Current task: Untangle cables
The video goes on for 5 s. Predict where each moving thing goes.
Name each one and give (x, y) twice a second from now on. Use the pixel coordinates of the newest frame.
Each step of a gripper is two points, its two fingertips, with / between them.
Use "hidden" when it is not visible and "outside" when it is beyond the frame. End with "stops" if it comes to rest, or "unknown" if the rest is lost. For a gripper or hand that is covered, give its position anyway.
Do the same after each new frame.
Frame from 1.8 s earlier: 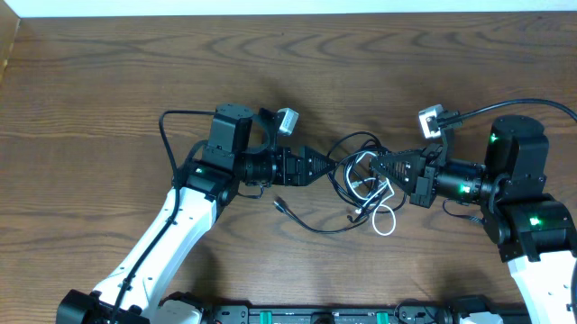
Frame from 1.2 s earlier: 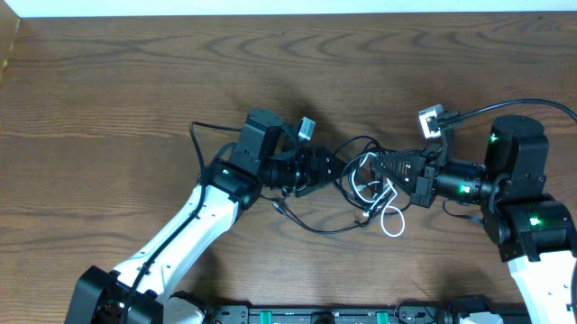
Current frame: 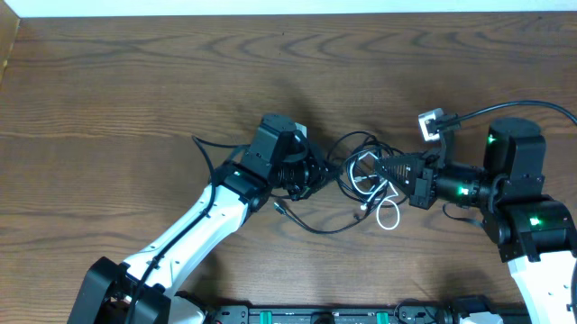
black cable: (355, 177) (326, 171) (299, 172) (301, 176) (303, 179) (303, 179) (303, 180) (307, 181) (316, 184) (311, 186) (311, 187)
white cable: (374, 189) (381, 189) (338, 177) (333, 180) (332, 185) (330, 187) (329, 190) (332, 198) (346, 204) (346, 197) (344, 195)
robot's left gripper: (340, 171)/(341, 169) (299, 146)/(300, 145) (281, 150)/(282, 149) (291, 156)/(292, 155) (293, 157)/(294, 156) (297, 159)/(298, 159) (297, 161)/(298, 160) (297, 161)/(298, 160) (287, 175)/(288, 174) (277, 176)/(278, 175) (283, 172)/(284, 171)
robot's right gripper: (376, 167)/(376, 167) (453, 197)/(453, 197) (482, 200)/(485, 202) (380, 178)/(393, 183) (332, 178)/(342, 181) (315, 185)/(326, 190) (316, 176)/(324, 179) (316, 186)/(316, 186) (372, 181)/(372, 181) (423, 187)/(428, 189) (371, 191)/(377, 193)

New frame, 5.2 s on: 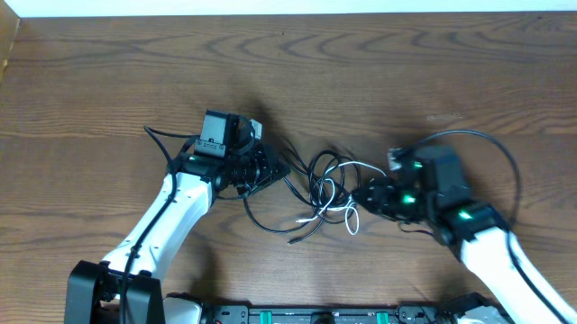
black cable: (312, 187) (312, 187) (311, 186) (311, 184) (306, 172) (323, 174) (335, 172) (331, 179) stops
white cable: (343, 195) (340, 195) (338, 194) (337, 189) (335, 175) (356, 184) (359, 168) (357, 183) stops
robot's left gripper: (288, 171)/(289, 170) (289, 171)/(290, 171) (289, 171)/(290, 171) (281, 178)/(282, 177) (270, 172)/(271, 172) (317, 178)/(318, 178) (297, 182)/(298, 182) (315, 160)/(316, 160) (329, 168)/(330, 168) stops
robot's right gripper: (349, 196)/(355, 199) (324, 199)/(329, 202) (322, 191)/(326, 194) (332, 188)/(332, 188) (336, 180)/(336, 180) (349, 161)/(349, 161) (364, 161)/(364, 161) (403, 191)/(411, 192) (382, 186)/(405, 191) (361, 168)/(377, 170) (364, 163)/(364, 163)

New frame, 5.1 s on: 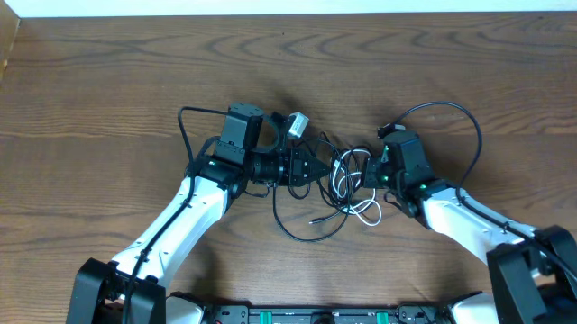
black cable: (332, 180) (334, 176) (323, 179) (311, 184) (283, 188) (307, 189) (307, 191) (307, 189) (316, 186) (339, 185) (347, 187)
white cable: (357, 186) (371, 190) (388, 199) (378, 208) (320, 206) (338, 219) (339, 221) (335, 219) (343, 213) (369, 204) (378, 198)
robot's left gripper: (328, 170)/(329, 170) (296, 164)/(297, 163) (247, 175)/(249, 173) (226, 177)/(227, 176) (220, 158)/(221, 156) (277, 162)/(278, 162) (276, 162)/(277, 162) (275, 167)/(277, 166) (288, 179)/(308, 177) (334, 202)/(348, 218) (335, 187)/(364, 199)
robot's right gripper: (366, 163)/(366, 163) (405, 172)/(405, 172) (456, 183)/(456, 183) (495, 204)/(495, 204) (489, 199)/(492, 201) (395, 198)/(412, 204) (362, 229)/(379, 235) (353, 238)/(353, 238) (339, 198)/(339, 198) (357, 184)/(357, 184) (371, 177)/(371, 177)

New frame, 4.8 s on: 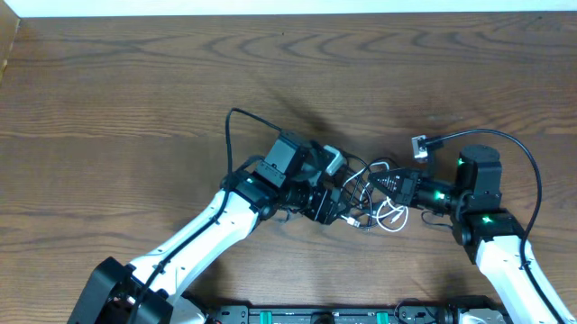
black cable: (352, 187) (341, 186) (332, 179) (334, 179) (340, 179) (343, 180) (343, 181) (358, 171) stops
white cable: (377, 199) (379, 197) (381, 186) (379, 201) (379, 203) (378, 208) (376, 210) (407, 185) (410, 194) stops
robot's left gripper: (329, 194)/(352, 208) (326, 193)/(356, 194) (335, 192)/(337, 192) (337, 194)/(338, 194) (343, 185)/(344, 186) (347, 189)/(348, 189) (346, 189)/(350, 190) (325, 188)/(356, 198) stops
robot's right gripper: (369, 178)/(369, 178) (372, 177)/(372, 177) (404, 148)/(404, 148) (456, 113)/(458, 114) (393, 168)/(406, 168) (372, 185)/(388, 185) (368, 191)/(368, 191) (381, 177)/(381, 177) (386, 186)/(386, 186) stops

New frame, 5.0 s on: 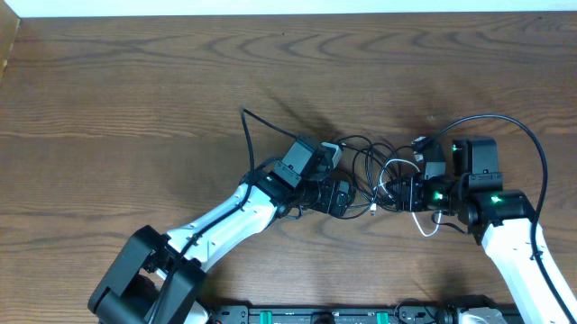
black cable: (361, 175) (358, 169) (356, 164) (353, 158) (357, 157) (362, 154) (382, 146) (386, 153) (389, 152) (392, 151) (394, 151)
white cable: (410, 194) (405, 181) (399, 168) (394, 155) (400, 157) (405, 150) (419, 121) (418, 137) (426, 134) (434, 131) (436, 134)
robot's left gripper: (322, 190)/(354, 200) (322, 190)/(354, 200) (316, 186)/(349, 195) (315, 185)/(348, 195) (315, 185)/(348, 194) (315, 185)/(348, 194) (315, 185)/(348, 194) (315, 185)/(348, 194) (315, 185)/(348, 194) (315, 185)/(348, 194) (333, 163)/(366, 167)
robot's right gripper: (388, 185)/(388, 185) (364, 139)/(364, 139) (401, 158)/(401, 158) (409, 150)/(409, 150) (396, 152)/(396, 152) (401, 130)/(401, 130) (414, 119)/(414, 119) (406, 124)/(406, 124) (432, 109)/(432, 109) (479, 128)/(479, 128) (462, 149)/(462, 149)

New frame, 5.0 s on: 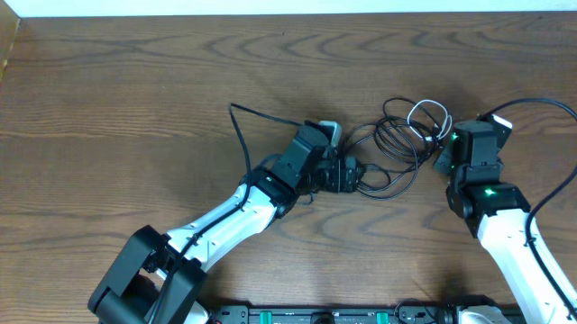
black cable: (394, 151) (395, 151) (399, 147) (387, 145) (371, 142) (355, 140) (344, 143) (332, 146) (327, 145) (323, 144) (320, 146)
white cable: (436, 134) (437, 137) (442, 140) (438, 143) (433, 147) (427, 151) (413, 153) (399, 155) (396, 156) (396, 156) (389, 161)
robot's left gripper: (333, 163)/(366, 167) (350, 153)/(379, 143) (380, 166)/(404, 151) (399, 149)/(403, 147) (372, 149)/(373, 149) (320, 143)/(321, 142) (278, 146)/(279, 145) (275, 147)/(305, 130) (312, 146)/(346, 137) (311, 144)/(336, 138) (317, 149)/(319, 149)
robot's right gripper: (462, 149)/(462, 149) (464, 155)/(464, 155) (473, 163)/(473, 163) (473, 169)/(473, 169) (473, 171)/(473, 171) (468, 170)/(468, 170) (457, 168)/(457, 169) (443, 165)/(456, 172) (435, 173)/(449, 180) (432, 175)/(446, 182) (407, 153)/(428, 164)

